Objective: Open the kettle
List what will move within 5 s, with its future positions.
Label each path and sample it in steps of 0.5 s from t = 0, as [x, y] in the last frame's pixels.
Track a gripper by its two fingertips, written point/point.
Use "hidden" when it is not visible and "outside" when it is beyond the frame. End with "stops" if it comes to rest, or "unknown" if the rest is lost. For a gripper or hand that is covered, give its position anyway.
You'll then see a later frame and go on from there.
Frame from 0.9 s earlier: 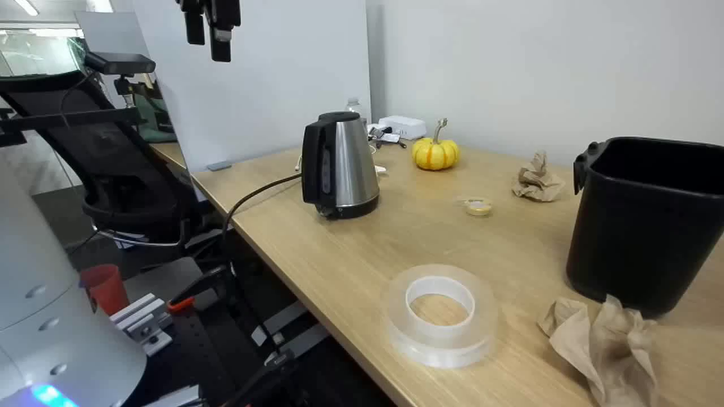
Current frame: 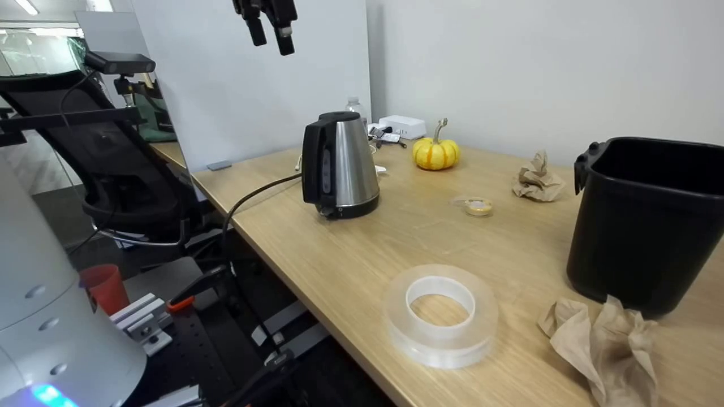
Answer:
gripper: [288, 53]/[262, 46] [341, 66]/[324, 63] [345, 82]/[343, 82] [340, 97]/[339, 97] [343, 101]/[343, 101] [342, 102]/[342, 102] [340, 106]/[339, 106] [343, 108]/[343, 107] [363, 111]/[363, 111] [347, 89]/[346, 89] [344, 88]/[344, 88]

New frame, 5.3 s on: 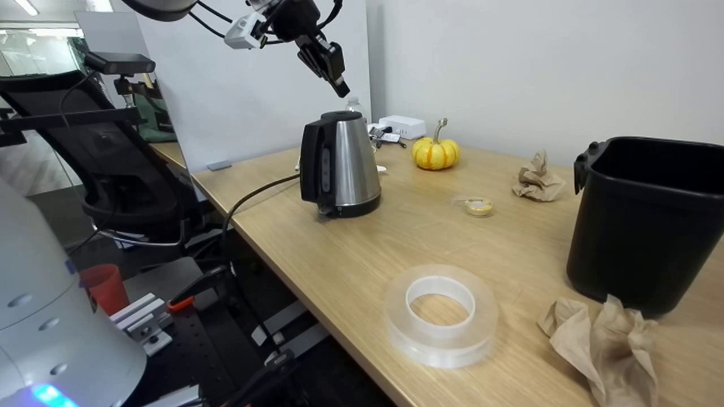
black kettle lid: [340, 115] [340, 115] [340, 115] [340, 115] [340, 115] [340, 115] [340, 113] [339, 111] [335, 104] [327, 94] [327, 94]
gripper: [344, 93]/[344, 93] [350, 109]/[350, 109] [350, 109]/[350, 109] [350, 109]/[349, 109] [349, 109]/[349, 109] [348, 109]/[348, 109] [346, 109]/[345, 109] [346, 103]/[346, 103] [345, 96]/[345, 96] [351, 52]/[351, 52] [339, 53]/[332, 51]

